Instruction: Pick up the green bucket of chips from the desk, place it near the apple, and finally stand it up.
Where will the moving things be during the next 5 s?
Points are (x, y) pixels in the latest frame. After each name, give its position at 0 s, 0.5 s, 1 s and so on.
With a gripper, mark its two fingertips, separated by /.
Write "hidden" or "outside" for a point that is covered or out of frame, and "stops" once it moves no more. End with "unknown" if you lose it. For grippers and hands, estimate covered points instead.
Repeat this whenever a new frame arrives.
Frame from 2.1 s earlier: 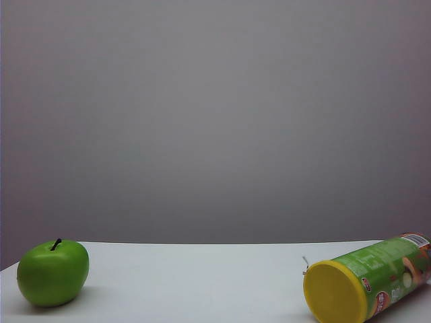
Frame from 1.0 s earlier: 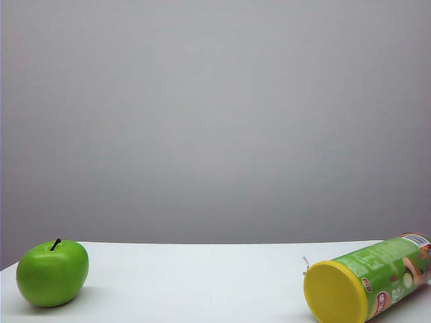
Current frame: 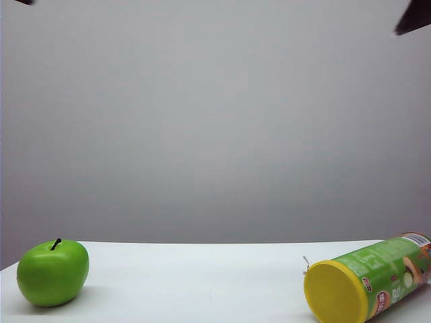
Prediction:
green chips can with yellow lid: (372, 277) (372, 277) (372, 277) (372, 277) (372, 277) (372, 277) (371, 277) (372, 278) (346, 259) (295, 189) (236, 94)
robot's left gripper: (40, 7)/(40, 7) (81, 46)/(81, 46) (109, 40)/(109, 40) (127, 46)/(127, 46) (135, 37)/(135, 37) (135, 37)/(135, 37) (135, 38)/(135, 38) (130, 43)/(130, 43) (130, 43)/(130, 43) (129, 44)/(129, 44) (81, 20)/(81, 20)
robot's right gripper: (394, 31)/(396, 31) (374, 99)/(374, 99) (381, 158)/(371, 154) (386, 178)/(348, 163) outside/(381, 238) (413, 261)/(360, 234) (390, 284)/(334, 254) (395, 307)/(337, 276) (364, 297)/(335, 274) (260, 184)/(265, 173) (209, 69)/(220, 80)

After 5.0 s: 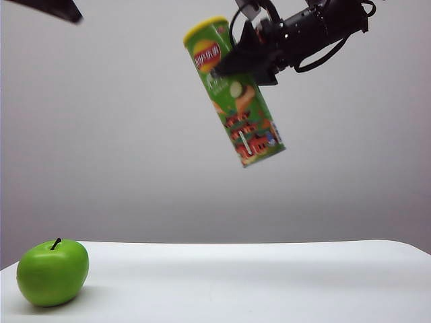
green chips can with yellow lid: (234, 92) (190, 111) (161, 136) (169, 155) (157, 184) (148, 210) (145, 215) (143, 216) (142, 219) (148, 217) (141, 220)
robot's left gripper: (80, 18)/(80, 18) outside outside outside (37, 7)/(37, 7) outside (15, 17)/(15, 17) (20, 6)/(20, 6) stops
robot's right gripper: (209, 68)/(220, 79) (176, 74)/(185, 93) (134, 100)/(150, 115) (146, 120)/(169, 136) (135, 161)/(163, 167) (126, 177)/(154, 184) (122, 183)/(151, 190) (122, 185)/(152, 192) (108, 206)/(151, 215) (121, 194)/(158, 214) (120, 216)/(159, 226)

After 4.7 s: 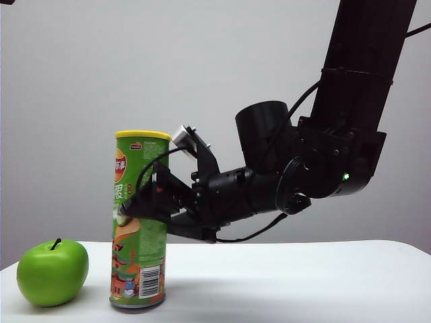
robot's left gripper: (20, 6)/(20, 6) (20, 6)/(20, 6) (19, 9)/(19, 9) (14, 18)/(14, 18) outside outside outside outside outside outside outside
robot's right gripper: (116, 207)/(154, 226) (120, 223)/(159, 230) (144, 232)/(180, 236) (178, 258)/(214, 265) (259, 88)/(293, 107) (396, 24)/(402, 27) outside outside outside outside outside

